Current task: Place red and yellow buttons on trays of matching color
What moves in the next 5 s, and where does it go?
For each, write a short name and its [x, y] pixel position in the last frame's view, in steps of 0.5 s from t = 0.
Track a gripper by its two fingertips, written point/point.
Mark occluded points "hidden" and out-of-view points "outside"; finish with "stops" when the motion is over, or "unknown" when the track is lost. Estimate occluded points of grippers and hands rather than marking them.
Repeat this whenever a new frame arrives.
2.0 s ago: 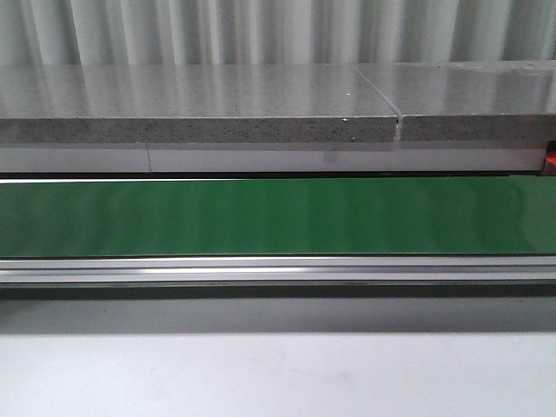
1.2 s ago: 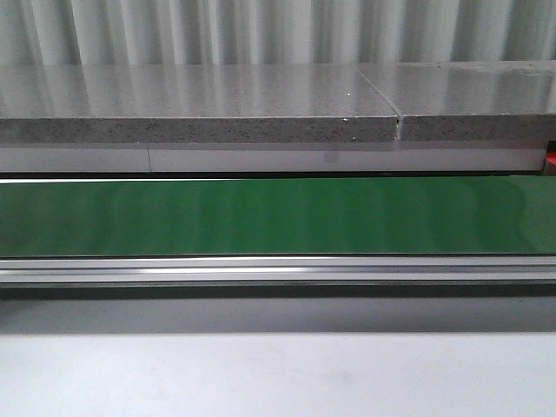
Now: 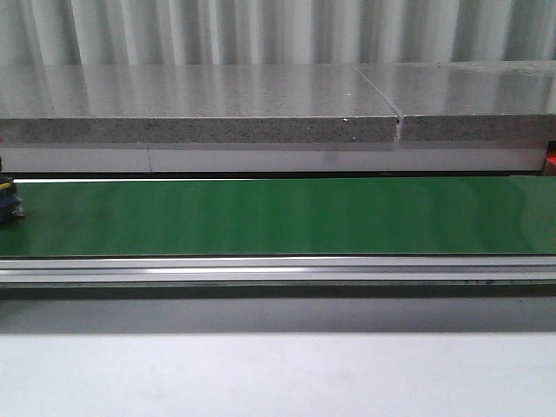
red mushroom push button: [0, 182] [23, 180] [56, 180] [90, 179] [124, 179] [158, 178] [193, 178] [228, 178] [262, 177] [296, 177] [330, 176]

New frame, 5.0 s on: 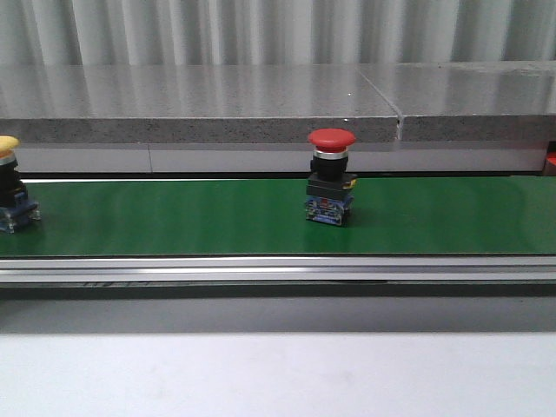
red mushroom push button: [330, 176] [366, 176] [402, 176] [439, 175] [475, 151] [511, 127] hidden hidden hidden hidden hidden
yellow mushroom push button: [4, 184] [36, 183] [72, 183] [108, 182] [142, 182] [176, 182] [211, 182] [247, 181] [282, 181] [317, 180] [351, 180]
black robot gripper: outside outside outside [546, 153]/[536, 137] [531, 147]/[520, 131] [517, 140]/[504, 125] outside outside outside outside outside

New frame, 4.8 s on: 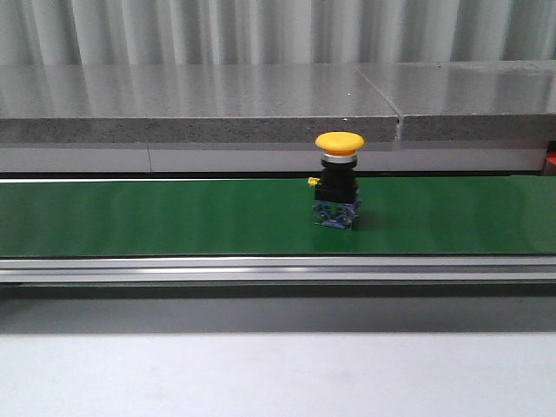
yellow mushroom push button: [337, 180] [372, 180] [409, 180] [449, 179] [485, 178] hidden hidden hidden hidden hidden hidden

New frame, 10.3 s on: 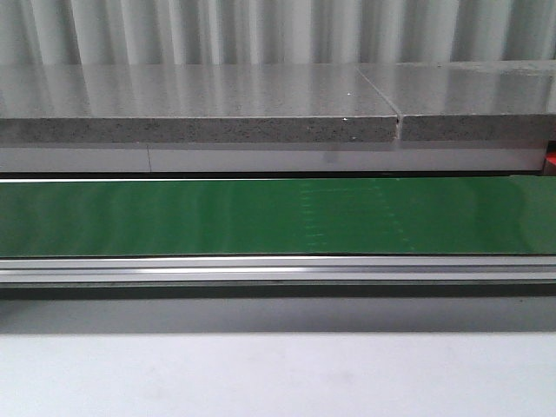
red mushroom push button: hidden hidden hidden hidden hidden hidden hidden hidden hidden [17, 180] [42, 180]

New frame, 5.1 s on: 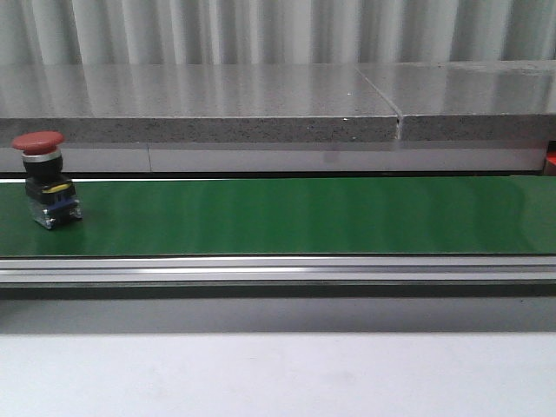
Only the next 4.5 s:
red mushroom push button: [48, 180] [82, 179] [115, 179] [154, 179] [191, 179] [226, 178] [260, 178] [295, 178] [330, 177] [365, 177]

